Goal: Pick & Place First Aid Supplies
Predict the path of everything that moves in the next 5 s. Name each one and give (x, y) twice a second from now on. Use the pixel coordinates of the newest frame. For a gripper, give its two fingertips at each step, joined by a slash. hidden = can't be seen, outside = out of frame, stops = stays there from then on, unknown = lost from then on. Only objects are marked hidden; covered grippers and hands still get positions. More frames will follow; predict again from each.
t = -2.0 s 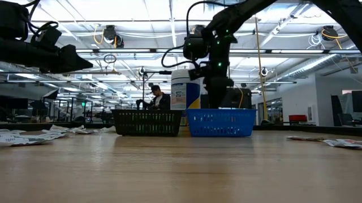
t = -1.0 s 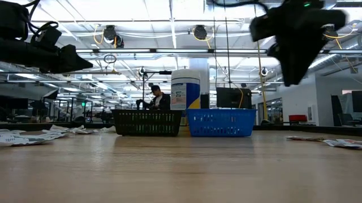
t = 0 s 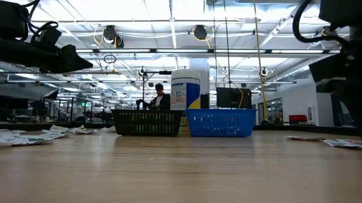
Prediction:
white and red sachet: (352, 142) (354, 141) (361, 134) (327, 119) (293, 105) (264, 96) (236, 99) hidden hidden hidden hidden
robot's right gripper: outside outside outside outside (308, 83)/(308, 83) (266, 98)/(266, 98) (240, 100)/(240, 100) (217, 107)/(217, 107) (215, 117)/(215, 117) (218, 108)/(220, 107) (232, 91)/(236, 91)

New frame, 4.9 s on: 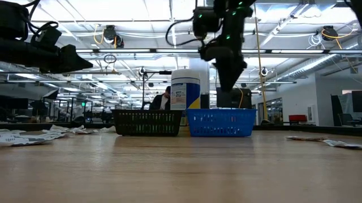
white sachet: hidden hidden hidden hidden hidden hidden hidden hidden hidden (229, 97) (215, 101)
robot's right gripper: (225, 92)/(229, 92) (286, 88)/(286, 89) outside outside outside outside outside (349, 82)/(349, 82) (274, 90)/(274, 90) (225, 98)/(225, 98) (213, 112)/(213, 112)

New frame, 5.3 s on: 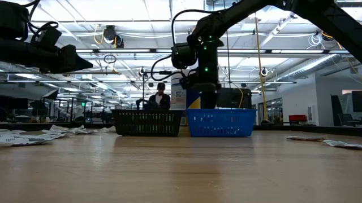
white sachet: hidden hidden hidden hidden hidden hidden hidden hidden hidden (348, 70) (305, 74)
robot's right gripper: (213, 115)/(213, 115) (209, 114)/(212, 112) (220, 97)/(231, 95) (262, 84)/(281, 83) (356, 80)/outside outside outside outside outside outside (305, 75)/(305, 75)

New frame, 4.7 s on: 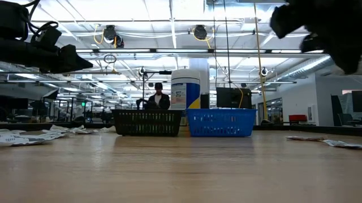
white sachet: (348, 70) (277, 81) (226, 95) (213, 100) hidden hidden hidden hidden hidden hidden hidden
robot's right gripper: (347, 73)/(347, 73) (271, 83)/(271, 83) (223, 97)/(223, 97) (208, 111)/(208, 111) (207, 115)/(206, 115) (215, 105)/(217, 104) (248, 76)/(248, 77) (274, 55)/(269, 59) (360, 16)/(335, 28) outside outside

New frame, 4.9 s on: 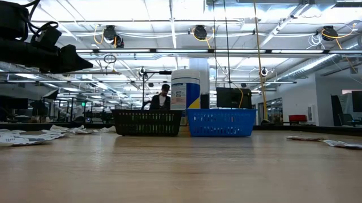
white and red sachet: hidden hidden hidden hidden hidden hidden hidden (264, 104) (235, 103) hidden hidden
robot's right gripper: outside outside outside outside outside outside (291, 90)/(291, 90) (257, 104)/(257, 104) (213, 102)/(213, 102) (209, 113)/(209, 112) (212, 109)/(216, 108)

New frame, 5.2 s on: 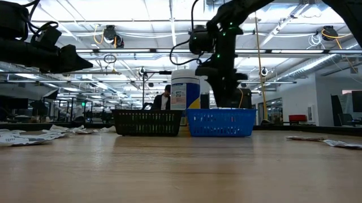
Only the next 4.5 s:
white and orange sachet: (306, 138) (306, 138) (306, 138) (306, 138) (307, 138) (308, 138) (320, 105) (278, 96) (230, 92) hidden
robot's right gripper: (219, 104)/(226, 103) (241, 96)/(251, 95) (274, 104)/(283, 105) (297, 121)/(303, 122) (306, 139)/(310, 138) (309, 136)/(309, 136) (320, 105)/(320, 105) (281, 85)/(281, 85) (236, 92)/(236, 92) (214, 105)/(214, 105)

